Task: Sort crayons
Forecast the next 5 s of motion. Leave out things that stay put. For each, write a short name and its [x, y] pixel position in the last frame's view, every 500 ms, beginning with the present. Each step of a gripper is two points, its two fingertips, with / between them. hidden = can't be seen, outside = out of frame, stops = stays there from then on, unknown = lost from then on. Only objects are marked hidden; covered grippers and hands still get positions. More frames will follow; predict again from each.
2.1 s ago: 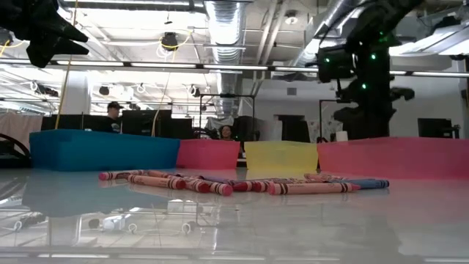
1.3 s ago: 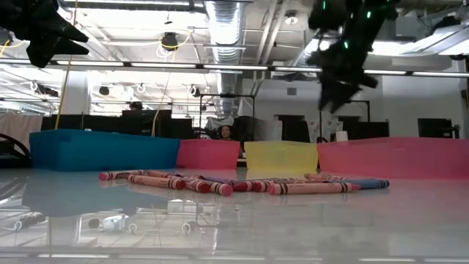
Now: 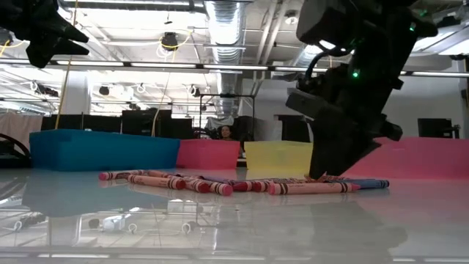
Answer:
pink crayon: [327, 177] [327, 177] [317, 178] [317, 178] [319, 178] [324, 158] [341, 126] [380, 124] hidden hidden hidden
red-orange crayon: [321, 177] [321, 177] [295, 177] stops
robot's right gripper: [315, 174]/[330, 175] [321, 175]/[333, 175] [294, 157]/[304, 158] [305, 161]/[315, 162] [316, 192]/[325, 190] [324, 188]/[324, 188] [329, 106]/[329, 106] [377, 110]/[377, 110] [396, 144]/[396, 144] [397, 148]/[402, 145] [347, 128]/[355, 127]

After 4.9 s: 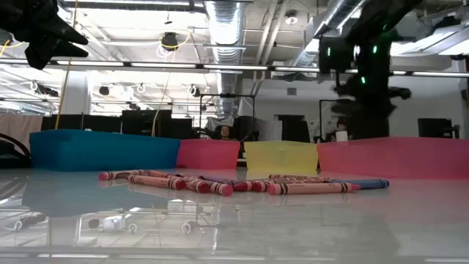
red-orange crayon: [295, 177] [295, 177] [295, 177] [301, 178] [301, 178] [264, 113] [271, 111] [287, 125] hidden hidden hidden
robot's left gripper: [89, 53]/[89, 43] [89, 53]/[89, 43] [89, 53]/[89, 43] [89, 54]/[89, 43] [89, 54]/[89, 43] [89, 54]/[89, 43] [94, 37]/[94, 25] stops
robot's right gripper: [374, 141]/[383, 137] [288, 89]/[292, 96] [277, 146]/[281, 148] [296, 188]/[300, 184] [298, 184]/[298, 184] [243, 101]/[243, 101] [265, 117]/[265, 117] [279, 129]/[279, 129] [280, 154]/[280, 154] [272, 132]/[272, 133] [285, 109]/[284, 116]

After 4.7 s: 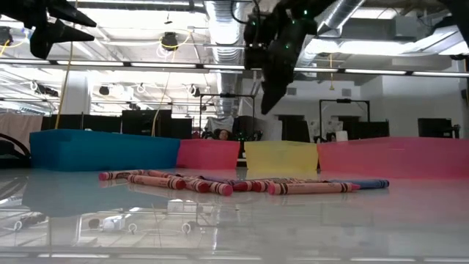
blue crayon: [355, 184] [355, 184] [355, 184] [355, 184] [372, 187] [404, 192] [437, 198] [448, 200] [450, 200] [414, 160] [239, 114]
blue crayon: [350, 183] [350, 183] [350, 183] [350, 183] [369, 185] [392, 188] [412, 191] [418, 193] stops
pink crayon: [314, 188] [314, 188] [314, 188] [314, 188] [319, 189] [327, 193] [334, 198] stops
orange crayon: [300, 183] [300, 183] [300, 183] [300, 183] [308, 184] [314, 184] stops
robot's left gripper: [95, 37]/[96, 26] [95, 35]/[96, 24] [95, 37]/[96, 27] [94, 41]/[95, 31] [93, 43]/[94, 33] stops
robot's right gripper: [264, 109]/[264, 113] [314, 119]/[311, 126] [357, 136]/[345, 140] [345, 166]/[334, 164] [344, 168]/[333, 166] [366, 182]/[353, 179] [399, 125]/[378, 135] outside/[458, 206] outside [430, 157]/[429, 157] [240, 123]/[240, 123]

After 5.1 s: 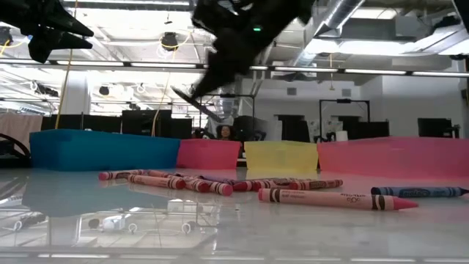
blue crayon: [197, 105] [169, 104] [140, 103] [120, 106] [129, 116] hidden hidden hidden hidden hidden hidden
robot's right gripper: [202, 105]/[202, 105] [145, 66]/[145, 66] [110, 83]/[110, 83] [119, 95]/[120, 95] [126, 108]/[130, 108] [132, 84]/[136, 84] [233, 51]/[234, 54] [291, 69]/[289, 74] [367, 102]/[355, 111] [400, 158]/[387, 162] [423, 195]/[407, 194]

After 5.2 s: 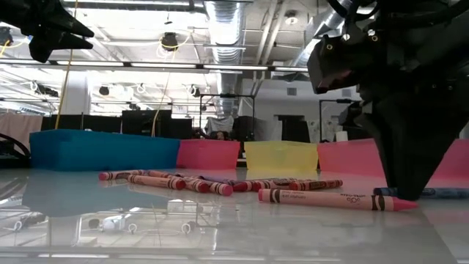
blue crayon: [424, 193] [419, 191] [257, 108] [167, 70] [141, 105] hidden hidden hidden hidden hidden hidden
robot's right gripper: [425, 204]/[412, 202] [408, 188]/[407, 188] [259, 100]/[259, 100] [164, 55]/[164, 55] [144, 82]/[144, 82] [131, 121]/[133, 121] [150, 90]/[154, 91] [245, 62]/[247, 65] [219, 95]/[219, 97] [221, 121]/[221, 127] [216, 124]/[217, 128]

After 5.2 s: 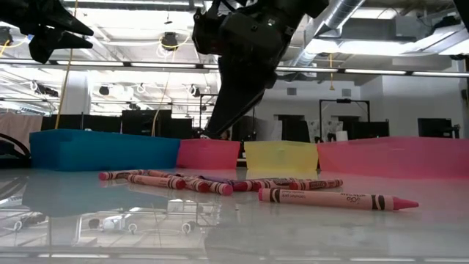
purple crayon: [218, 181] [218, 181] [218, 181] [218, 181] [218, 181] [220, 181] [237, 180] [223, 167] [211, 142] [213, 118] hidden
robot's right gripper: [215, 125]/[217, 128] [213, 123]/[218, 125] [212, 120]/[220, 122] [208, 149]/[217, 149] [210, 157]/[219, 156] [210, 169]/[220, 168] [239, 180]/[248, 178] [233, 175]/[234, 175] [201, 133]/[201, 133] [210, 119]/[210, 119] [210, 142]/[214, 142]

